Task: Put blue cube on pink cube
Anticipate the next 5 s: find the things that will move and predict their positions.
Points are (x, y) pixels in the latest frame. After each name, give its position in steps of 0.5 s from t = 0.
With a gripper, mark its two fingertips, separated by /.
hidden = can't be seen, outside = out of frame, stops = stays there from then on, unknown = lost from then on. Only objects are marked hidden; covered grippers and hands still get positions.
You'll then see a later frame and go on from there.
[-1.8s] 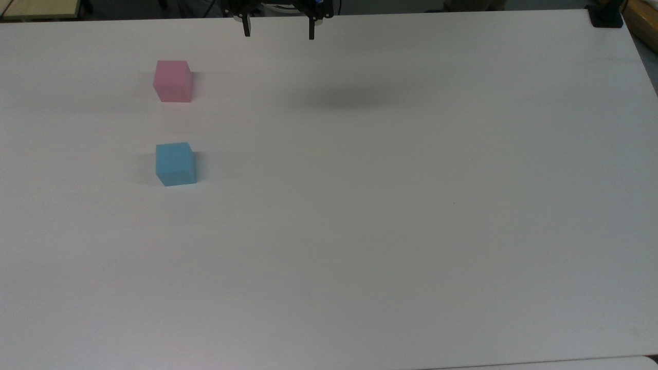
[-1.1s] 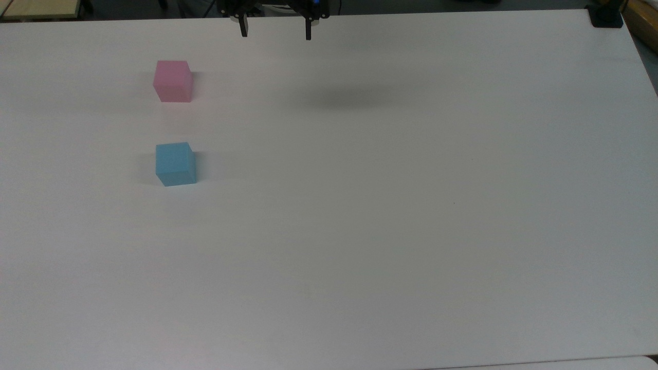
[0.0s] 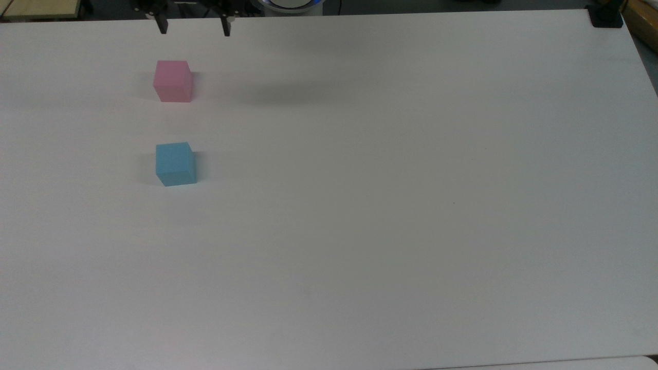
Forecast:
blue cube: (176, 164) (176, 164) (176, 164) (176, 164) (176, 164) (176, 164) (176, 164) (173, 164) (170, 165) (155, 137) (144, 121)
gripper: (167, 31)/(224, 34) (130, 45)/(186, 47) (119, 77)/(174, 79) (122, 114)/(175, 116) (143, 138)/(191, 139) (149, 147)/(195, 147) (151, 155)/(196, 155) (155, 170)/(189, 169) (155, 172)/(185, 170) (140, 145)/(173, 144) (122, 121)/(158, 121)

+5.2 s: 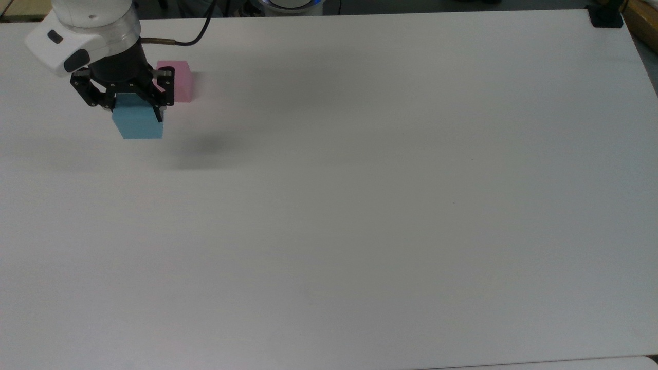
blue cube: (139, 113) (144, 69) (157, 21) (157, 25) (162, 42) (162, 57) stops
gripper: (122, 118)/(158, 118) (128, 75)/(163, 75) (145, 26)/(177, 25) (144, 36)/(174, 35) (150, 47)/(179, 47) (149, 64)/(177, 64) (150, 66)/(178, 66) (151, 67)/(179, 68) (136, 64)/(179, 65) (120, 39)/(167, 40) (136, 7)/(191, 8)

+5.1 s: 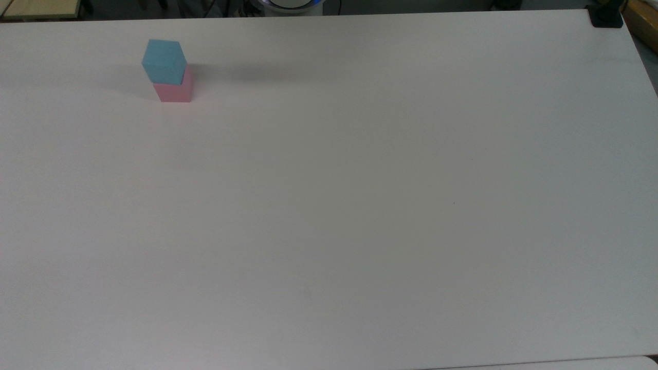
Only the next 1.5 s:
gripper: (148, 8)/(204, 10) (186, 11)/(243, 14) (195, 37)/(253, 39) (197, 39)/(254, 42)

